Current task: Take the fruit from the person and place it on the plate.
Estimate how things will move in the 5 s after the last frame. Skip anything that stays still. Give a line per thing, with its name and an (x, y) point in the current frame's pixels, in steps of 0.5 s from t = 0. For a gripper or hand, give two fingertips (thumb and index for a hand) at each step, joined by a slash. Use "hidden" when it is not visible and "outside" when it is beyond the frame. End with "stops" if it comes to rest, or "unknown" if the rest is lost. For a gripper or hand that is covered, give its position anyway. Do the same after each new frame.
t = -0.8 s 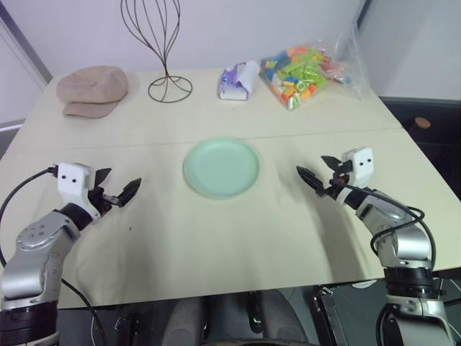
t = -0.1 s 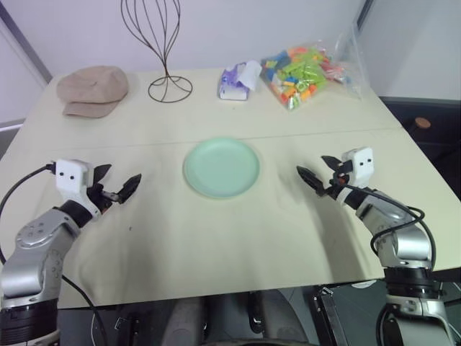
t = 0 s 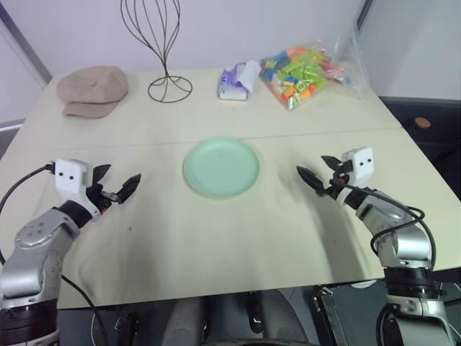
orange fruit: hidden hidden (345, 52) (246, 73) (167, 99) (161, 100) (164, 103) (165, 107) (168, 108) (184, 127) (203, 143)
left gripper: (111, 164)/(141, 174) (110, 165)/(140, 174) (110, 165)/(140, 174) (110, 164)/(140, 173) (107, 105)/(143, 123) (137, 98)/(168, 110) (140, 95)/(171, 120) (143, 84)/(174, 120) (156, 89)/(179, 122) (176, 111)/(196, 140) (200, 129)/(218, 148)
right gripper: (297, 166)/(321, 156) (297, 165)/(321, 156) (297, 165)/(322, 156) (298, 165)/(322, 156) (298, 165)/(323, 156) (298, 167)/(323, 158) (297, 166)/(323, 157) (296, 166)/(322, 158) (299, 170)/(325, 164) (299, 172)/(325, 166) (299, 174)/(325, 168)
person's hand: outside outside (351, 33)/(323, 52) (253, 61)/(227, 67) (174, 97)/(147, 86) (166, 95)/(141, 85) (168, 98)/(144, 88) (169, 101)/(145, 92) (170, 98)/(144, 92) (242, 102)/(222, 92) (379, 117)/(371, 103)

